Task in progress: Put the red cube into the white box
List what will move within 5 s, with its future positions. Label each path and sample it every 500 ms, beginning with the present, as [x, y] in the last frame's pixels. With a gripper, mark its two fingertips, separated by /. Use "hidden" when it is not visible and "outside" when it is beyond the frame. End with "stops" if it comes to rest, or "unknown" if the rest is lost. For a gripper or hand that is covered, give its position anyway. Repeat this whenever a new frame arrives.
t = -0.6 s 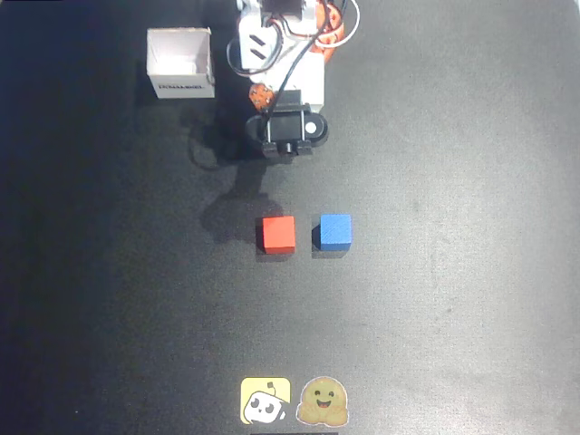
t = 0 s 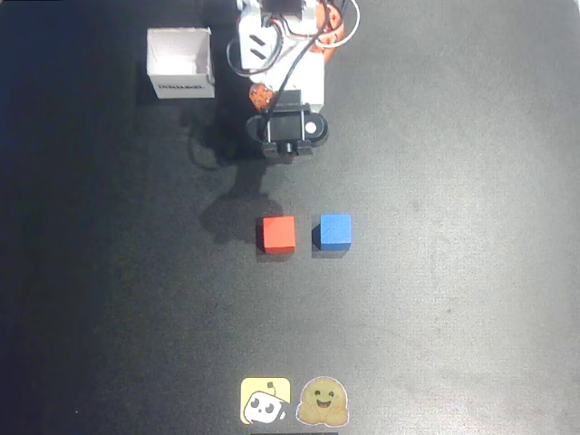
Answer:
orange and white gripper: [285, 154]/[294, 154] [286, 152]/[295, 152] [287, 149]/[296, 149] [282, 168]/[296, 167] [270, 211]/[297, 208] [258, 243]/[300, 237] [252, 241]/[302, 237] [250, 244]/[303, 238] [261, 245]/[302, 239] [253, 229]/[286, 227] [219, 185]/[252, 193]

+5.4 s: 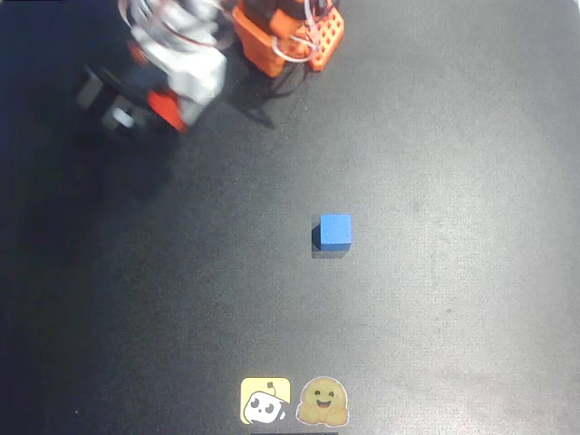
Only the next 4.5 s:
red cube: [169, 107] [152, 51] [150, 34] [167, 40] [185, 52] hidden [192, 57] stops
orange and white gripper: [158, 101]/[185, 124] [141, 44]/[163, 65] [141, 26]/[161, 48] [152, 33]/[176, 53] [147, 48]/[163, 59] [188, 138]/[200, 143] [253, 157]/[263, 159] [282, 161]/[291, 162] [285, 155]/[295, 155] [285, 155]/[295, 155]

